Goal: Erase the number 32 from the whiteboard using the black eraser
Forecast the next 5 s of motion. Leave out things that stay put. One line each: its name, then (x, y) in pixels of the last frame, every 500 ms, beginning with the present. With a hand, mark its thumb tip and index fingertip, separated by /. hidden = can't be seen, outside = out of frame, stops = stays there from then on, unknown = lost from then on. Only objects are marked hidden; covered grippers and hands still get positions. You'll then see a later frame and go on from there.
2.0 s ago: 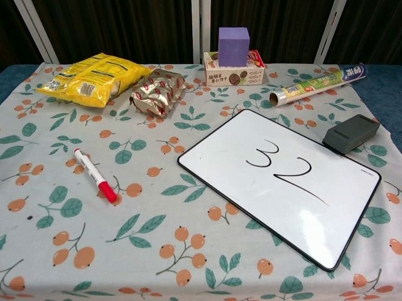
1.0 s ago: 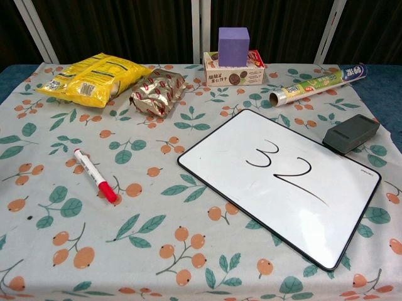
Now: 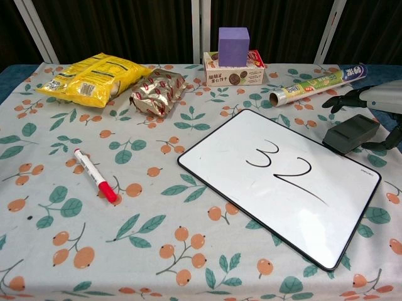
black whiteboard eraser: (351, 134) (351, 134) (351, 134) (352, 135) (353, 136) (352, 136) (351, 135) (341, 128) (320, 155) (326, 182) (335, 196)
right robot hand: (361, 145)/(331, 112) (359, 147)/(328, 122) (359, 147)/(331, 126) (358, 146)/(334, 128) (357, 146)/(335, 130) (356, 147)/(334, 130) (355, 144)/(332, 127) (347, 137)/(321, 119) (330, 165)/(300, 148) (337, 193)/(304, 175) (347, 207)/(312, 188)

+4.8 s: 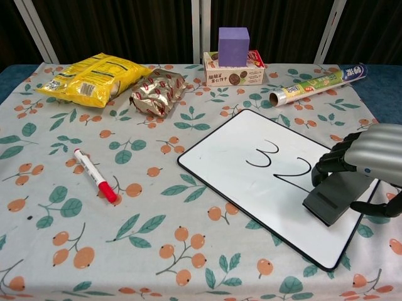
black whiteboard eraser: (339, 194) (330, 198) (297, 180) (267, 164) (251, 148) (251, 132) (252, 128) (274, 137) (297, 154) (318, 169) (320, 171)
right robot hand: (351, 205)/(315, 186) (341, 209)/(308, 190) (305, 191)/(275, 173) (272, 175)/(246, 157) (254, 160)/(230, 140) (253, 144)/(232, 124) (254, 139)/(235, 119) (276, 149)/(255, 129) (300, 167)/(276, 146) (322, 182)/(295, 162) (325, 184)/(298, 163)

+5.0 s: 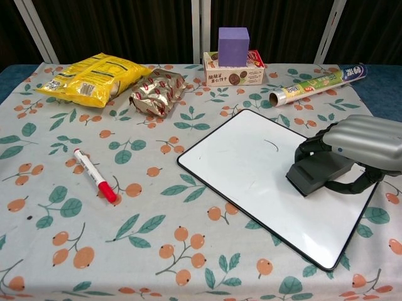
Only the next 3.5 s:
black whiteboard eraser: (320, 171) (289, 152) (262, 137) (245, 140) (264, 158) (329, 142) (368, 113) (363, 118)
right robot hand: (325, 184)/(298, 163) (292, 165)/(269, 144) (264, 149)/(243, 129) (247, 153)/(226, 133) (269, 170)/(243, 150) (333, 156)/(308, 134) (369, 126)/(350, 103) (362, 129)/(346, 108)

